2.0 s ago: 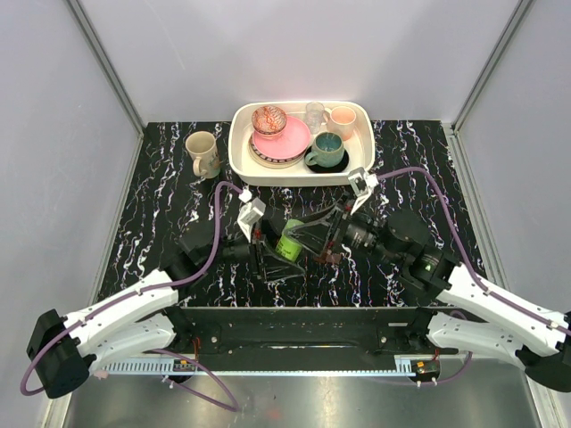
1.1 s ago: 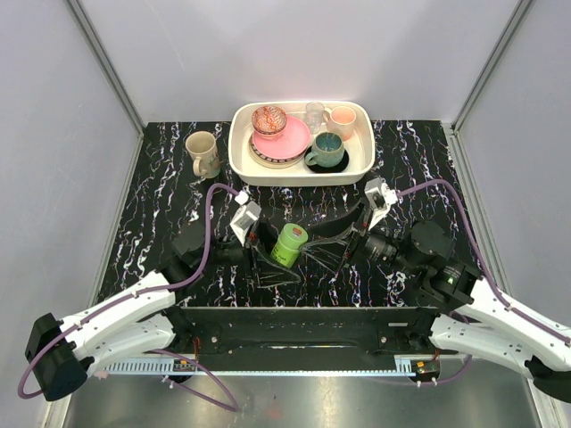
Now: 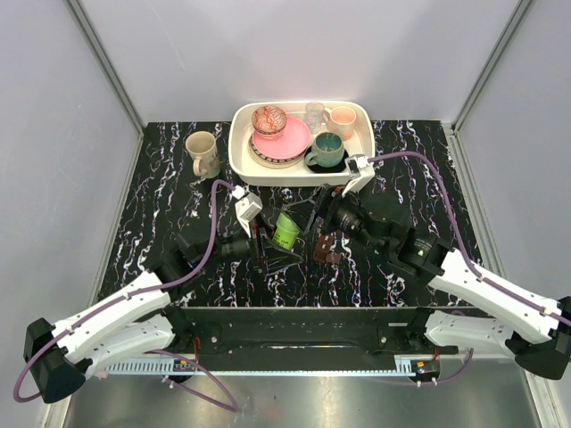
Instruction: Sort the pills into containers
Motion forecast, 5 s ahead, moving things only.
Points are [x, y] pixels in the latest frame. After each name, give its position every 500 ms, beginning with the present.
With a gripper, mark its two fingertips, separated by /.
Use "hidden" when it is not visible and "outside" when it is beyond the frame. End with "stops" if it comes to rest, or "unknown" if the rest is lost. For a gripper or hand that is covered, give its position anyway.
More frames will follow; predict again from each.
green pill bottle: [286, 232] [287, 232] [287, 232] [287, 231] [291, 234] [293, 251] stops
green bottle cap: [290, 218] [291, 218] [291, 218] [291, 218] [295, 220] [301, 238] [311, 229] [320, 222] [322, 233] [317, 237] [317, 238]
robot's left gripper: [298, 245]/[302, 257] [298, 245]/[304, 256] [298, 244]/[304, 255] [299, 243]/[304, 254] [304, 247]/[306, 260] [308, 266]/[304, 281] [308, 264]/[303, 279] [304, 261]/[303, 277] [301, 264]/[301, 279] stops
robot's right gripper: [284, 207]/[305, 203] [280, 210]/[299, 206] [279, 212]/[293, 209] [280, 213]/[292, 210] [285, 220]/[295, 213] [293, 242]/[297, 227] [301, 244]/[304, 227] [310, 224]/[322, 214] [313, 236]/[324, 226] [307, 241]/[318, 231] [307, 243]/[318, 233]

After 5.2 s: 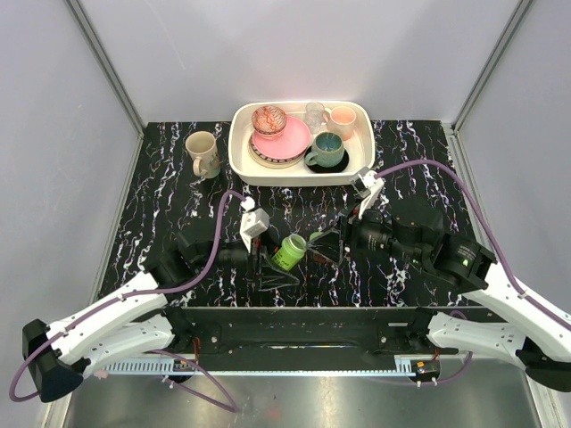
green pill bottle: [289, 252] [290, 247] [295, 247] [301, 252] stops
green bottle cap: [318, 239] [331, 238] [348, 233] [360, 231] [361, 235] [363, 235] [370, 233] [378, 231] [380, 232] stops
robot's right gripper: [308, 243]/[320, 233] [315, 249]/[326, 240] [344, 230]/[360, 226] [351, 229]/[368, 226] [353, 234]/[370, 230] [353, 235]/[369, 232] [363, 229]/[380, 229] [371, 229]/[388, 229] [373, 230]/[391, 230] stops

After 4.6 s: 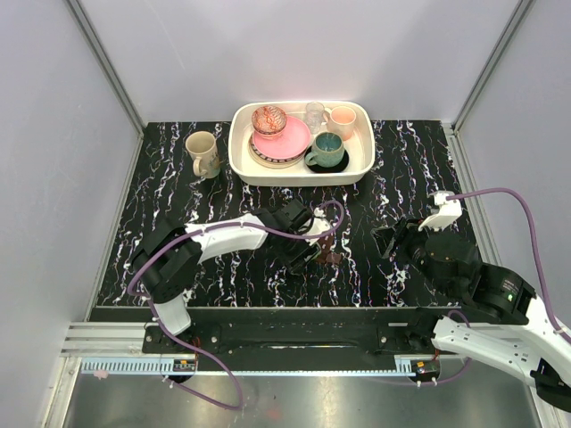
green bottle cap: [381, 233] [383, 234] [385, 235] [386, 235] [387, 235] [387, 235] [387, 236] [386, 237] [388, 237] [391, 238] [394, 238]
robot's right gripper: [374, 230]/[391, 230] [376, 230]/[393, 231] [378, 232]/[395, 232] [379, 232]/[396, 233] [379, 233]/[396, 234] [380, 233]/[396, 234] [379, 233]/[396, 235] [379, 234]/[396, 235] [380, 235]/[396, 236] [382, 236]/[398, 238] [385, 237]/[401, 238]

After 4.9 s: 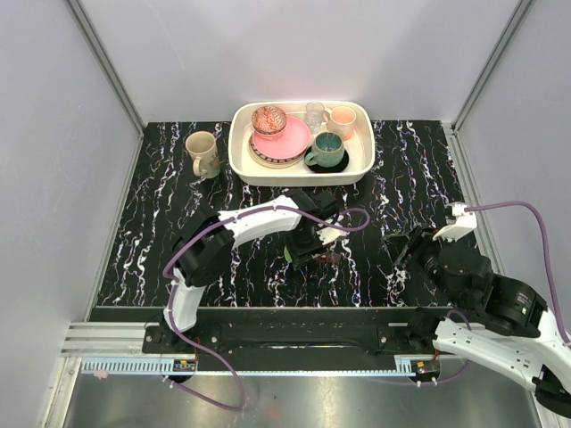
green pill bottle: [301, 254] [301, 254] [301, 253] [302, 253] [302, 253] [302, 252] [301, 254] [301, 254] [311, 234] [303, 185] [240, 139]
green bottle cap: [393, 238] [399, 240] [403, 241] [406, 241] [407, 243] [408, 244] [408, 244] [407, 244] [407, 243] [407, 244] [403, 240]
robot's left gripper: [291, 255]/[297, 268] [291, 256]/[296, 269] [291, 256]/[297, 269] [291, 256]/[297, 269] [291, 256]/[297, 269] [292, 254]/[298, 267] [291, 258]/[297, 271] [291, 258]/[297, 271] [298, 251]/[305, 264] [301, 181]/[315, 194] [256, 120]/[274, 129]
robot's right gripper: [385, 237]/[401, 238] [390, 238]/[406, 240] [397, 236]/[412, 239] stops

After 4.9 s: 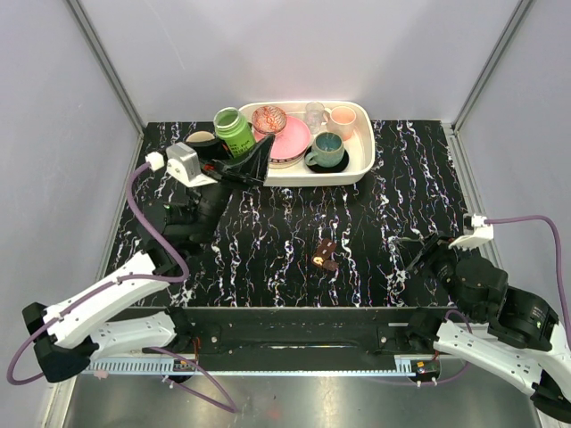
green pill bottle: [235, 132] [279, 188] [312, 225] [316, 227] [318, 226] [321, 227] [321, 228] [320, 229] [318, 225] [312, 213] [309, 209]
green bottle cap: [406, 243] [377, 213] [346, 197] [328, 207] [325, 210] [326, 210] [329, 212] [328, 213] [324, 210] [314, 198] [311, 193]
robot's left gripper: [253, 124]/[271, 132] [301, 186]/[310, 202] [325, 235]/[328, 253] [331, 237]/[333, 256] [332, 235]/[334, 254] [336, 237]/[338, 255] [335, 237]/[337, 255] [336, 240]/[337, 258] [334, 234]/[336, 252] [324, 215]/[331, 233] [319, 208]/[328, 226]
robot's right gripper: [397, 240]/[412, 242] [373, 221]/[390, 219] [333, 196]/[346, 187] [317, 208]/[327, 195] [314, 211]/[323, 198] [312, 212]/[321, 199] [318, 215]/[328, 201] [314, 220]/[323, 204] [307, 214]/[317, 199] [296, 199]/[308, 188] [298, 194]/[310, 184]

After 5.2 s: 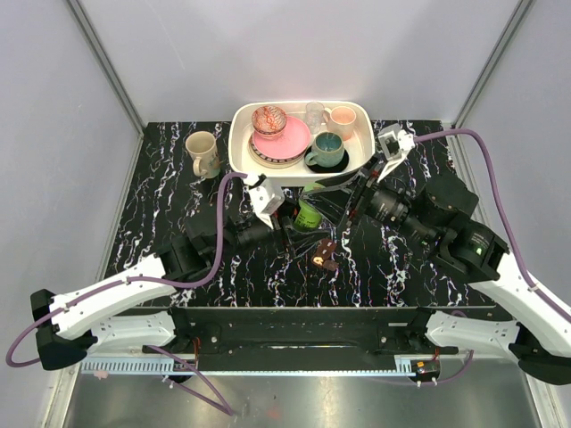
green pill bottle: [310, 209] [311, 208] [312, 198] [317, 182] [319, 175] [319, 173] [306, 157] [303, 162] [309, 190] [318, 223] [326, 229]
green bottle cap: [313, 193] [316, 192] [315, 182] [316, 167] [316, 160] [316, 158] [306, 141] [304, 147] [311, 176] [323, 210] [332, 218]
robot's left gripper: [321, 210]/[329, 227] [325, 212]/[333, 229] [320, 200]/[330, 216] [322, 176]/[336, 190] [320, 171]/[336, 184] [323, 169]/[338, 182] [316, 154]/[332, 166] [312, 152]/[328, 164] [336, 204]/[339, 225] [347, 235]/[342, 257] [352, 242]/[346, 264]
robot's right gripper: [302, 195]/[313, 185] [304, 196]/[314, 184] [301, 185]/[314, 176] [314, 158]/[331, 158] [313, 152]/[332, 153] [310, 152]/[330, 150] [314, 163]/[334, 158] [326, 175]/[345, 164] [340, 219]/[354, 180] [338, 233]/[347, 186] [331, 235]/[338, 190]

